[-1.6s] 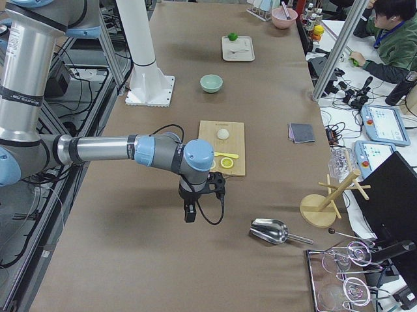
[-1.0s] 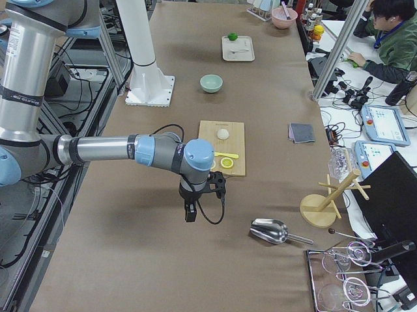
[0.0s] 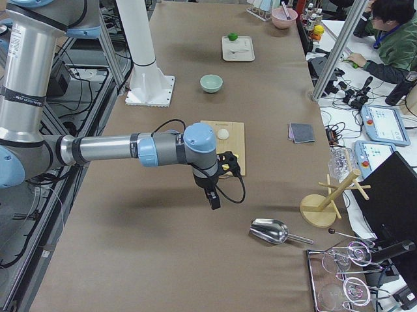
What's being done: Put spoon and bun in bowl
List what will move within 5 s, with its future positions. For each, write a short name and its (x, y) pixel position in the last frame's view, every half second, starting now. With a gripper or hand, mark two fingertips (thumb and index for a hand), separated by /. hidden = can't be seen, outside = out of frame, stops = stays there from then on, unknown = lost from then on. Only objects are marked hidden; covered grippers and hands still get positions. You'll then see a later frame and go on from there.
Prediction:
hand on the left: (373, 7)/(375, 3) (373, 7)/(374, 2) (359, 12)/(358, 8) (322, 27)/(315, 24) (322, 29)/(316, 25) (321, 29)/(316, 25) (321, 28)/(315, 25) (322, 28)/(315, 24) (322, 29)/(316, 25) (323, 30)/(316, 26) (323, 32)/(317, 27)
robot's left gripper: outside outside outside (239, 9)/(236, 12) (240, 30)/(239, 35) (241, 41)/(241, 47) (241, 44)/(241, 48) (242, 46)/(242, 50) (243, 48)/(242, 51) stops
robot's right gripper: (206, 186)/(214, 207) (221, 169)/(231, 188) (227, 144)/(232, 162) (229, 129)/(231, 146) (227, 123)/(228, 139) stops

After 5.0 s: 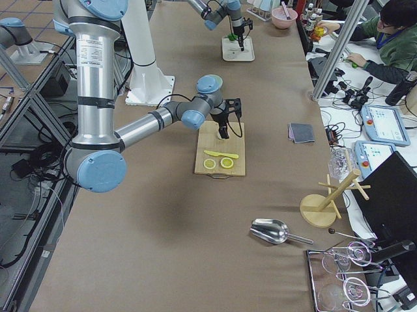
white spoon: (239, 51) (235, 54) (231, 57) (224, 64) (220, 71) (220, 76) (220, 81) stops
hand on the left: (323, 33)/(317, 27) (323, 31)/(316, 26) (323, 29)/(316, 25) (323, 29)/(316, 25) (323, 28)/(316, 24) stops
robot's left gripper: (242, 50)/(242, 51) (243, 49)/(243, 50) (237, 55)/(237, 56) (228, 66)/(228, 67) (218, 74)/(219, 75) (217, 75)/(218, 76) (217, 75)/(218, 77) (221, 65)/(223, 70) (227, 55)/(227, 61) stops
robot's right gripper: (227, 123)/(227, 138) (227, 123)/(227, 138) (227, 123)/(227, 138) (227, 121)/(226, 135) (225, 120)/(224, 132) (224, 119)/(223, 131) (224, 119)/(223, 131) (223, 118)/(222, 130) (218, 124)/(218, 134) (219, 130)/(219, 137) (221, 133)/(221, 134)

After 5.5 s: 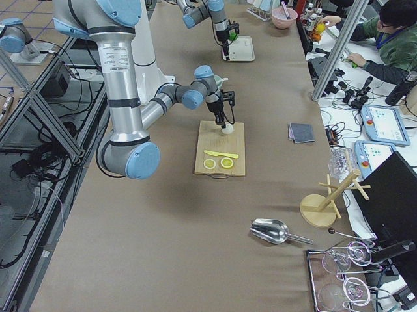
white bun: (227, 129) (220, 109) (213, 89) (208, 76) (211, 79) (208, 85) stops
robot's left gripper: (228, 55)/(228, 61) (227, 55)/(227, 62) (232, 53)/(232, 59) (236, 51)/(235, 58) (237, 52)/(236, 59) (237, 50)/(236, 57) (245, 29)/(242, 37) (244, 4)/(241, 11) outside outside outside
robot's right gripper: (224, 126)/(224, 127) (220, 100)/(220, 100) (206, 78)/(206, 78) (205, 72)/(205, 73) (209, 70)/(209, 71) (212, 64)/(210, 71) (229, 76)/(229, 86) (243, 115)/(248, 128) (229, 169)/(236, 187) (209, 199)/(212, 222) (199, 206)/(200, 229)

